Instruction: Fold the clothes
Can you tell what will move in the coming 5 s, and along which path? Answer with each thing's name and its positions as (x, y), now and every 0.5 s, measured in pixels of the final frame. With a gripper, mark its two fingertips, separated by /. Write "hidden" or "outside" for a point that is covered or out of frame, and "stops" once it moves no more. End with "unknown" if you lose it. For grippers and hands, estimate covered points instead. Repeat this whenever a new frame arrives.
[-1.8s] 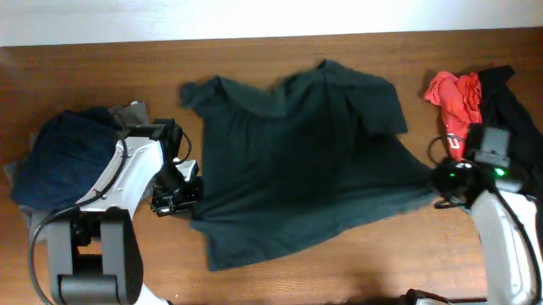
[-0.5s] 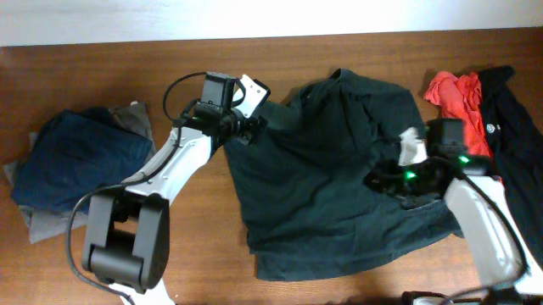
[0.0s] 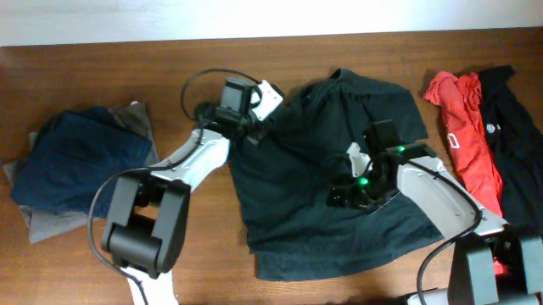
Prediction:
robot's left gripper: (255, 105)/(271, 119) (265, 111)/(270, 117) (266, 116)/(266, 116) (226, 100)/(226, 100) (210, 113)/(222, 119) (212, 133)/(212, 133) (184, 149)/(184, 149) (177, 112)/(198, 115) (233, 111)/(252, 124) (276, 126)/(288, 144) (275, 128)/(282, 139)
robot's right gripper: (328, 203)/(346, 206) (336, 207)/(357, 212) (340, 209)/(354, 212) (348, 222)/(362, 227) (393, 202)/(406, 210) (375, 187)/(390, 194) (370, 206)/(384, 216) (403, 178)/(403, 178) (406, 150)/(428, 162) (403, 157)/(426, 170) (403, 157)/(426, 170)

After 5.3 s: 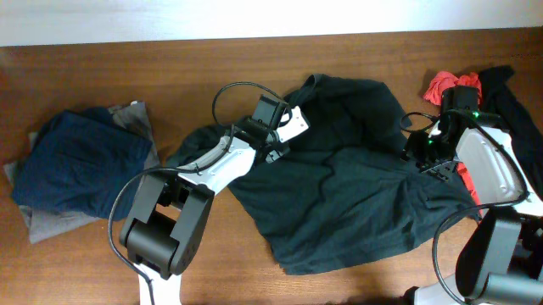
robot's left gripper: (278, 133)/(278, 133) (257, 92)/(257, 92) (264, 122)/(274, 133) (284, 133)/(292, 142) (274, 133)/(281, 142) (267, 122)/(274, 130) (271, 123)/(271, 123) (277, 132)/(283, 140) (267, 108)/(267, 108) (231, 97)/(238, 101) (277, 109)/(292, 130)

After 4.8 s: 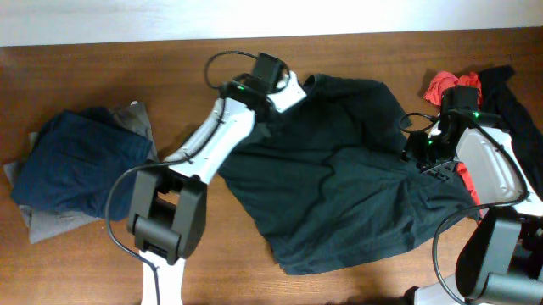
dark green t-shirt: (335, 176) (335, 176) (335, 176) (322, 168) (284, 153) (288, 151) (313, 150) (328, 151) (317, 146) (299, 141) (314, 139)
robot's left gripper: (270, 107)/(281, 121) (269, 120)/(282, 138) (263, 119)/(263, 119) (204, 74)/(204, 74) (158, 80)/(171, 82) (153, 80)/(179, 86) (150, 81)/(187, 90) (189, 104)/(221, 114) (213, 105)/(213, 105) (161, 92)/(174, 95) (152, 100)/(172, 104)
robot's right gripper: (403, 158)/(426, 170) (403, 158)/(426, 170) (403, 158)/(426, 170) (402, 161)/(425, 173) (392, 160)/(398, 163) (396, 161)/(396, 162) (453, 142)/(453, 142) (449, 92)/(461, 103) (389, 112)/(402, 119) (345, 165)/(354, 168) (391, 155)/(392, 156)

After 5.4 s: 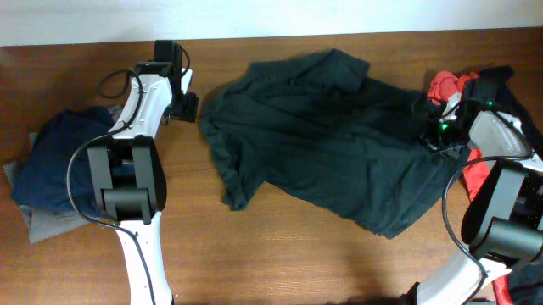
dark green t-shirt: (333, 138) (333, 138) (334, 138) (328, 140) (317, 144) (325, 148) (333, 151) (330, 155) (322, 164) (314, 170) (314, 170)
robot's left gripper: (167, 113)/(191, 117) (202, 144)/(221, 143) (234, 175)/(246, 175) (214, 160)/(214, 160) (188, 161)/(188, 161) (179, 161)/(195, 161) (195, 175)/(217, 175) (205, 198)/(205, 198) (183, 218)/(183, 218) (177, 166)/(210, 165) (203, 125)/(229, 132)
robot's right gripper: (413, 137)/(424, 144) (401, 132)/(414, 139) (372, 139)/(387, 144) (370, 143)/(387, 149) (367, 187)/(381, 193) (407, 198)/(408, 199) (408, 188)/(419, 194) (406, 181)/(419, 188) (391, 170)/(406, 176) (390, 165)/(405, 172) (388, 166)/(403, 173)

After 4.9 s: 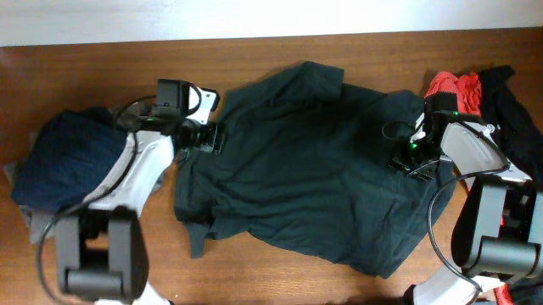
dark green t-shirt: (314, 170) (314, 170) (312, 170) (305, 169) (287, 165) (294, 166) (306, 167) stops
robot's left gripper: (199, 129)/(227, 135) (207, 121)/(218, 126) (202, 129)/(221, 136) (181, 136)/(181, 136) (166, 137)/(181, 136) (160, 124)/(187, 122) (206, 87)/(229, 98) (221, 75)/(242, 88) (252, 87)/(252, 87) (236, 90)/(238, 91) (230, 80)/(254, 92)
robot's right gripper: (388, 165)/(403, 173) (387, 167)/(402, 175) (386, 168)/(402, 175) (385, 164)/(405, 174) (384, 155)/(398, 162) (421, 167)/(425, 169) (412, 131)/(425, 138) (380, 128)/(392, 134) (353, 123)/(369, 127) (352, 126)/(368, 131) (352, 127)/(368, 131)

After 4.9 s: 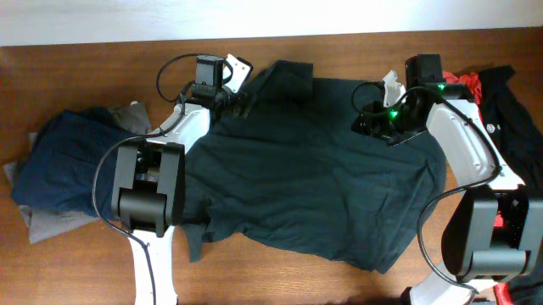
robot's left gripper: (226, 81)/(254, 96) (247, 75)/(264, 87) (258, 90)/(258, 90) (227, 75)/(227, 75) (235, 77)/(246, 84) (260, 82)/(273, 93) (262, 84)/(263, 85) (236, 70)/(254, 82) (223, 64)/(252, 80) (223, 65)/(249, 79) (248, 71)/(265, 84)
robot's right gripper: (352, 127)/(368, 131) (352, 128)/(368, 133) (349, 130)/(366, 135) (342, 132)/(359, 136) (342, 129)/(359, 133) (342, 131)/(359, 135) (342, 133)/(359, 137) (346, 136)/(365, 141) (374, 164)/(374, 164) (397, 179)/(397, 180) (402, 181)/(403, 182)

